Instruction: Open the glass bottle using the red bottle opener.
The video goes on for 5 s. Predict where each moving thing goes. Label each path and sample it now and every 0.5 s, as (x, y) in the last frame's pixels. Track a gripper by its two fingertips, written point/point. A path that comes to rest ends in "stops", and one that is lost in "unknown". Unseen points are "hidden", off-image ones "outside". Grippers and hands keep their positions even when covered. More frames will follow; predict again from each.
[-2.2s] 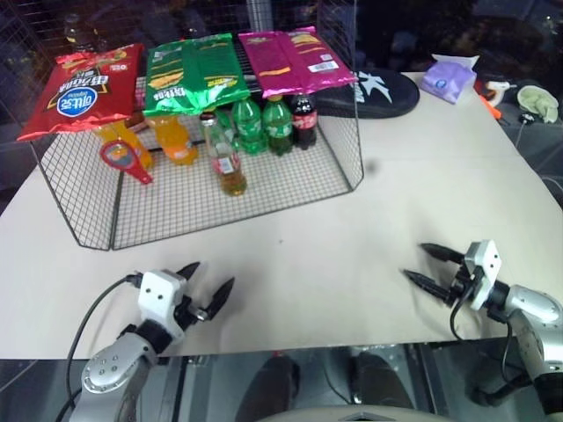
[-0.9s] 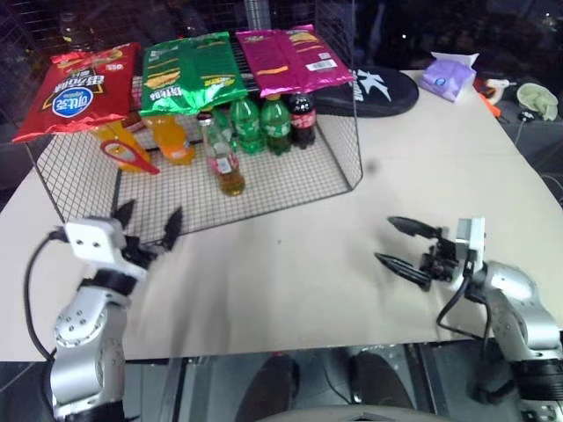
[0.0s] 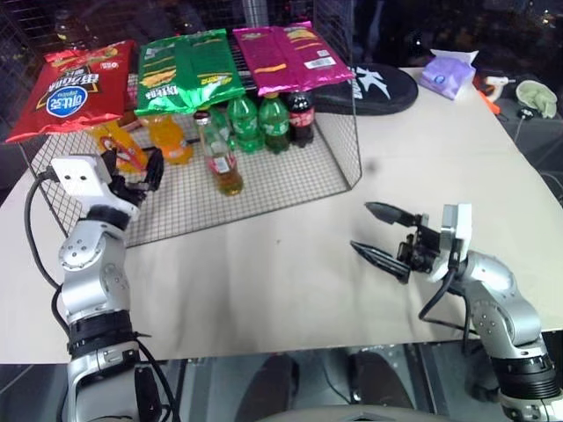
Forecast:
red bottle opener: (124, 155) (126, 152) (125, 155) (122, 156) (114, 156) (100, 156) (86, 155) (80, 156) (80, 159) (80, 162) hidden
left gripper: (114, 148)/(158, 149) (110, 154)/(156, 155) (103, 158)/(150, 156) (108, 144)/(142, 141) (119, 141)/(127, 141) (97, 138)/(105, 139) (76, 136)/(83, 137) (69, 138)/(77, 138) (72, 143)/(80, 142) (77, 148)/(87, 146) (86, 151)/(97, 150)
right gripper: (364, 204)/(350, 242) (367, 209)/(352, 246) (368, 209)/(353, 246) (369, 210)/(353, 247) (369, 212)/(354, 249) (370, 212)/(354, 249) (370, 212)/(354, 249) (371, 213)/(355, 250) (372, 216)/(355, 251) stops

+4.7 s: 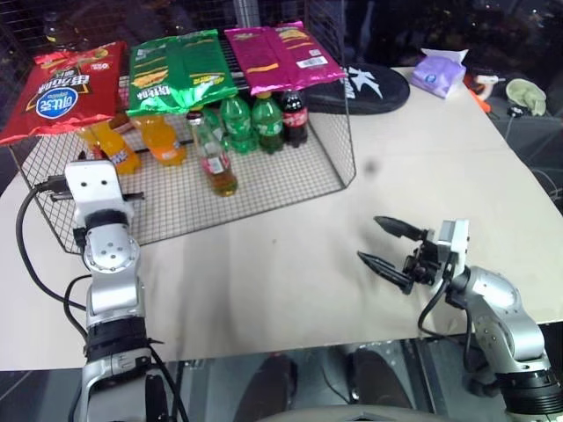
red bottle opener: hidden (95, 158) (114, 159) (162, 164) (237, 185) (303, 207) (305, 209) (297, 216) (346, 197) (395, 177) (402, 173)
left gripper: (83, 150)/(96, 148) (88, 152)/(98, 151) (111, 154)/(120, 153) (162, 157)/(170, 157) (241, 180)/(249, 182) (311, 204)/(318, 209) (314, 207)/(321, 213) (319, 200)/(326, 213) (265, 172)/(289, 184) (211, 144)/(251, 156) (201, 139)/(244, 150)
right gripper: (373, 218)/(356, 252) (374, 219)/(357, 254) (374, 220)/(357, 255) (374, 220)/(357, 254) (348, 220)/(336, 255) (321, 221)/(312, 256) (315, 230)/(310, 242) (307, 236)/(303, 248) (349, 217)/(343, 224) (390, 197)/(383, 201) (397, 193)/(390, 196)

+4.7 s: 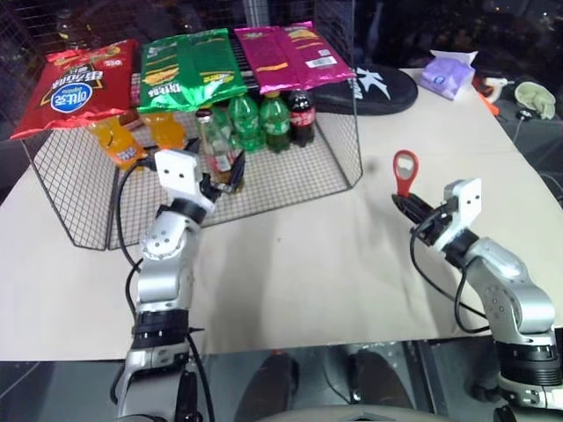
red bottle opener: (405, 171) (400, 175) (396, 178) (393, 181) (394, 179) (395, 179) (394, 182) (392, 183) (375, 179) (334, 174) (309, 176)
glass bottle with amber drink: (223, 156) (224, 156) (226, 156) (238, 163) (284, 193) (300, 210) stops
red metal bottle cap: (205, 114) (208, 115) (211, 115) (225, 121) (277, 153) (300, 177) (296, 174) stops
left gripper: (199, 138)/(244, 150) (202, 139)/(245, 150) (205, 140)/(246, 150) (220, 147)/(258, 157) (276, 176)/(308, 194) (293, 179)/(324, 209) (291, 162)/(321, 192) (293, 172)/(321, 196) (295, 175)/(316, 191) stops
right gripper: (398, 192)/(391, 195) (396, 194)/(389, 197) (393, 195)/(386, 200) (392, 197)/(385, 201) (393, 195)/(386, 199) (394, 195)/(387, 198) (393, 197)/(386, 200) (392, 198)/(385, 201) (379, 191)/(372, 196) (344, 178)/(339, 187) (322, 175)/(319, 185)

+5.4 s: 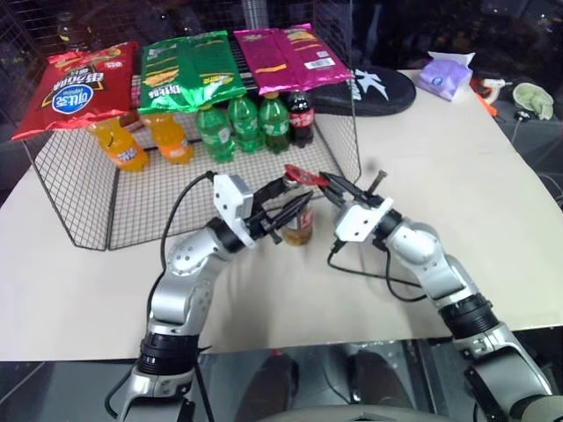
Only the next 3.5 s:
red bottle opener: (305, 176) (305, 175) (308, 172) (306, 169) (304, 164) (347, 144) (349, 150) (366, 178)
red metal bottle cap: (295, 176) (295, 176) (296, 176) (297, 174) (297, 171) (340, 144) (342, 149) (362, 172)
left gripper: (291, 176)/(313, 191) (291, 176)/(313, 191) (293, 176)/(315, 191) (294, 176)/(316, 190) (295, 176)/(317, 190) (295, 172)/(317, 187) (290, 168)/(322, 197) (281, 198)/(308, 232)
right gripper: (319, 172)/(318, 183) (320, 166)/(319, 178) (323, 158)/(325, 171) (322, 150)/(325, 164) (321, 142)/(325, 156) (360, 142)/(357, 153) (361, 148)/(358, 158) (370, 191)/(364, 199)

